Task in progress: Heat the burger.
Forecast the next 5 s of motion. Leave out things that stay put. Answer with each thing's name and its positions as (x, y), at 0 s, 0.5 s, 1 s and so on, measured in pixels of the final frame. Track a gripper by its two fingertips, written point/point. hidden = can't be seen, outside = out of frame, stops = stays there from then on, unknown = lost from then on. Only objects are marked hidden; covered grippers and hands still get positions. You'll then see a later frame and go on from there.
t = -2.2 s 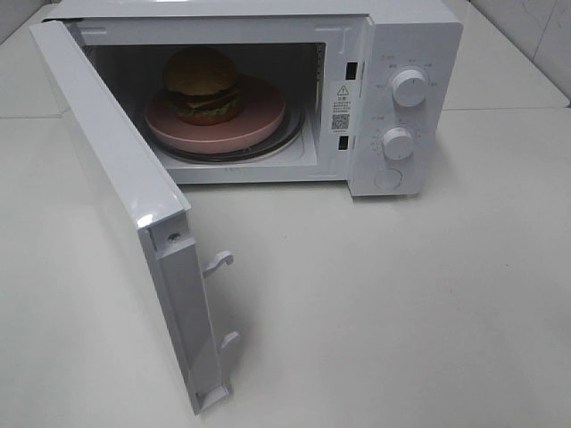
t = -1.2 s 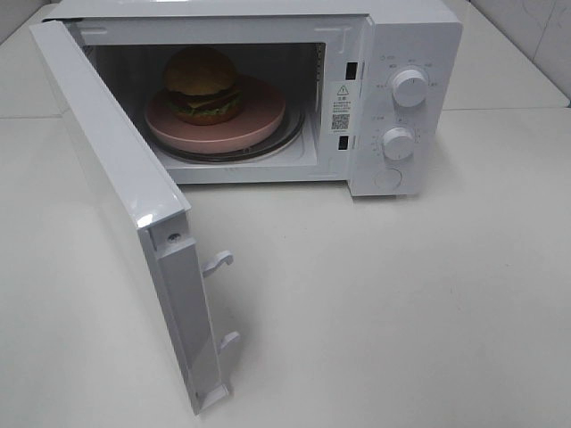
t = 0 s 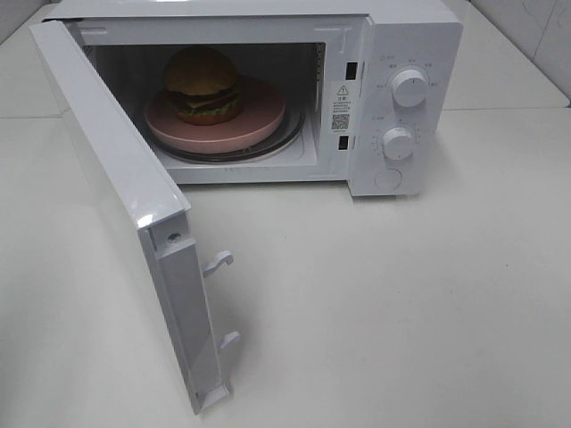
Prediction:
white microwave door: (128, 200) (128, 200) (128, 200) (128, 200) (130, 199) (151, 190) (178, 175) (195, 161) (209, 147) (212, 124) (211, 116)
left gripper: outside outside outside outside (52, 129)/(55, 138) (80, 129)/(82, 138) (98, 128)/(101, 137) (117, 128)/(120, 136) (134, 112)/(137, 120) (164, 109)/(168, 116) (202, 114)/(207, 120)

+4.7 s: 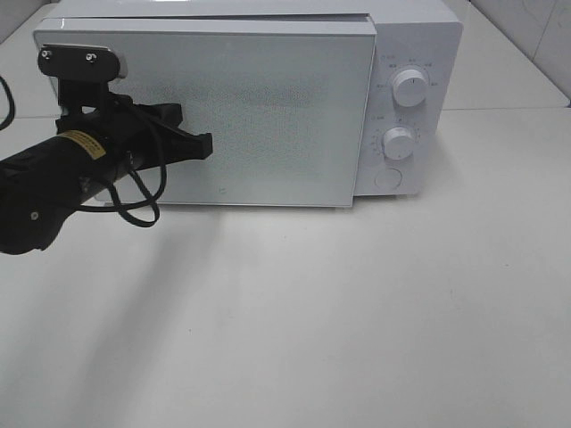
left gripper: (177, 110)/(181, 116) (219, 118)/(224, 123) (267, 108)/(272, 112) (264, 119)/(271, 125) (262, 131)/(269, 137) (268, 171)/(280, 180) (184, 166)/(198, 174) outside outside outside outside

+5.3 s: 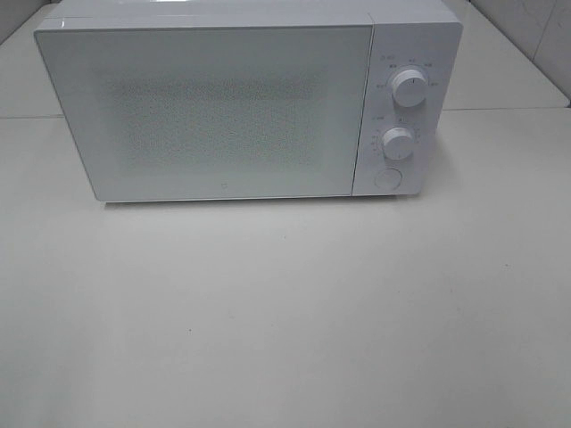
right gripper: outside outside outside outside outside outside outside outside (521, 128)/(553, 131) (424, 154)/(495, 152) (374, 150)/(438, 148)

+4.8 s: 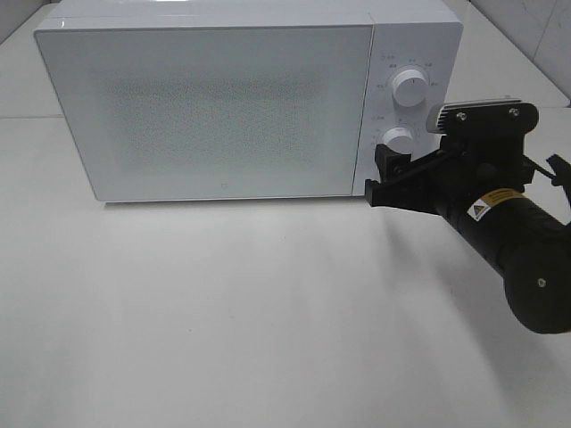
right gripper: (380, 152)/(446, 150) (364, 148)/(426, 146) (363, 144)/(424, 142) (365, 143)/(422, 141) (378, 141)/(416, 141) (386, 135)/(409, 150) (399, 130)/(396, 160) (402, 129)/(391, 162) (402, 129)/(391, 161) (394, 125)/(380, 167) (400, 113)/(383, 173)

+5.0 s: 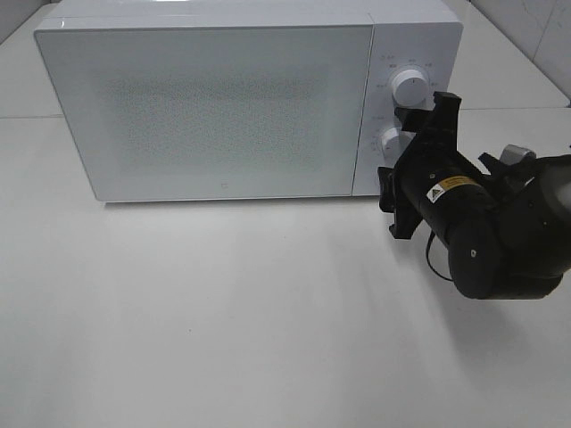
right gripper: (400, 113)/(383, 173) (407, 126)/(398, 189) (425, 121)/(431, 176) (438, 132)/(456, 168) (439, 177)/(459, 183) (499, 201)/(519, 193) outside outside outside outside outside

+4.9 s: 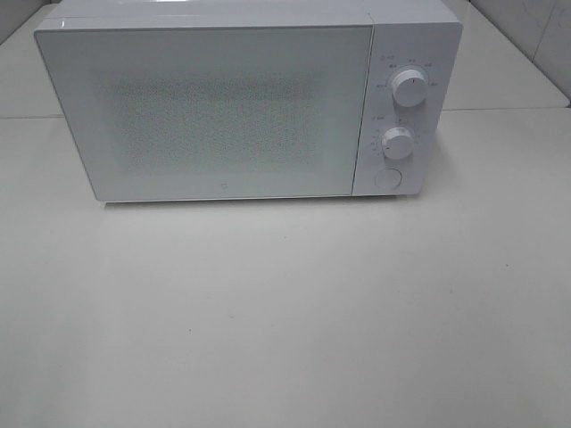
right gripper: outside outside outside outside outside outside (544, 195)/(549, 208) (466, 190)/(460, 200) (434, 181)/(429, 188) (409, 203)/(406, 209) (390, 194)/(388, 201)

